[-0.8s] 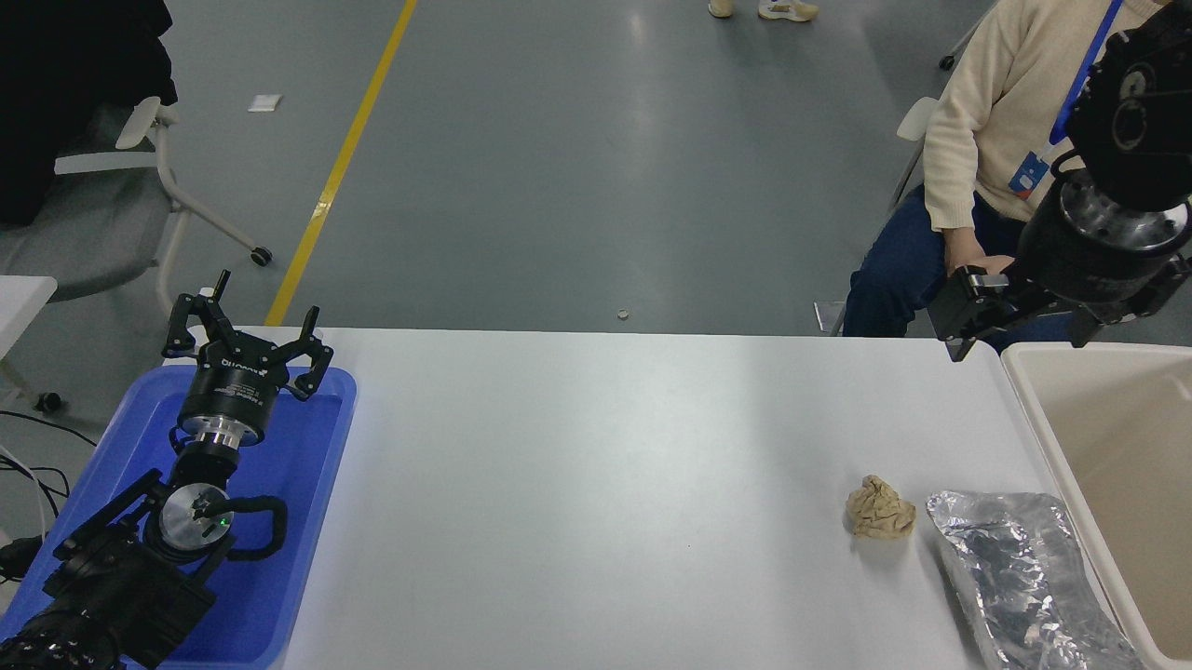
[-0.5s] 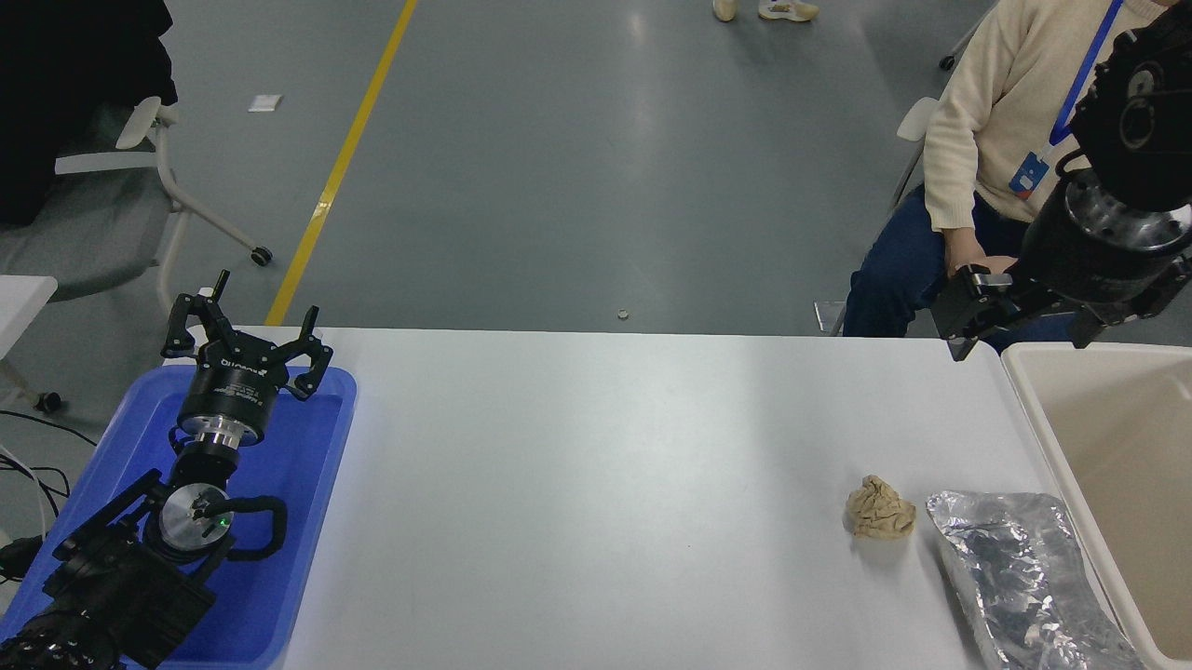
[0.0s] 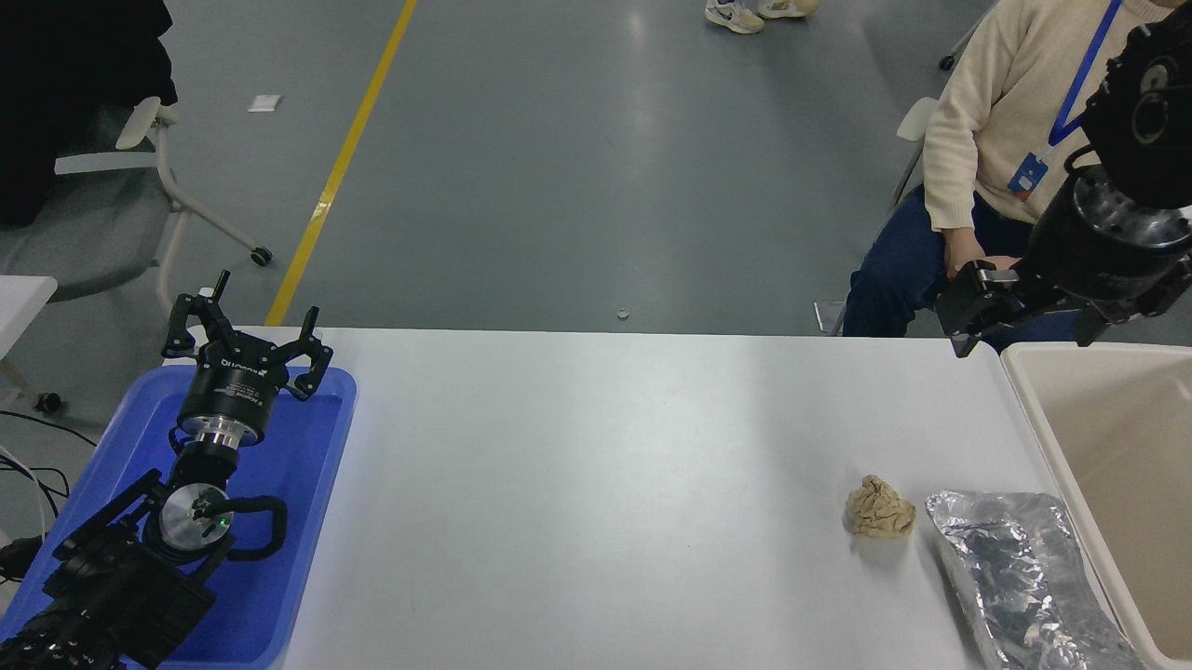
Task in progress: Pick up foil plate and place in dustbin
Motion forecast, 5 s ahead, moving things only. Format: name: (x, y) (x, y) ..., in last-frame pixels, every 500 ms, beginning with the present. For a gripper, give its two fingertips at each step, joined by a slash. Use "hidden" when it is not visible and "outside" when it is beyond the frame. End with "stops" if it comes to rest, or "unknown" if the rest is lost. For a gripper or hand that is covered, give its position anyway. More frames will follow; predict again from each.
silver foil plate: (1030, 588) (1030, 588) (1030, 588) (1030, 588) (1030, 588) (1030, 588) (1030, 588) (1037, 587) (1039, 589) (1059, 576) (1075, 390)
robot's right gripper: (968, 343)/(1081, 334) (968, 343)/(1081, 335) (960, 373)/(1069, 369) (1056, 428)/(1167, 438) (1103, 542)/outside (1088, 583)/(1183, 580) (1078, 595)/(1133, 599) (1095, 614)/(1101, 615) (1088, 627)/(1088, 627) (1137, 613)/(1137, 613) (1150, 405)/(1150, 405)

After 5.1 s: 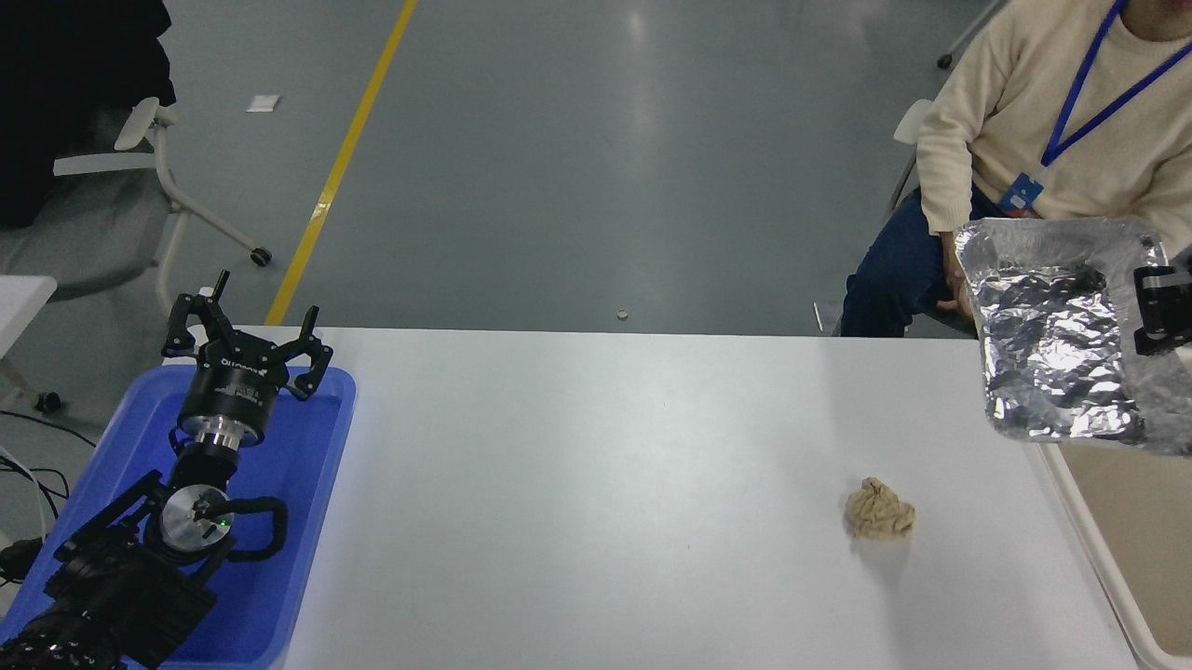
silver foil plate: (1076, 333) (1084, 239) (1140, 239) (1179, 323) (1186, 439) (1185, 447) (1180, 466) hidden hidden hidden hidden
robot's right gripper: (1151, 348)/(1151, 348) (1172, 246)/(1172, 246) outside outside outside outside outside outside outside outside (1173, 503)/outside

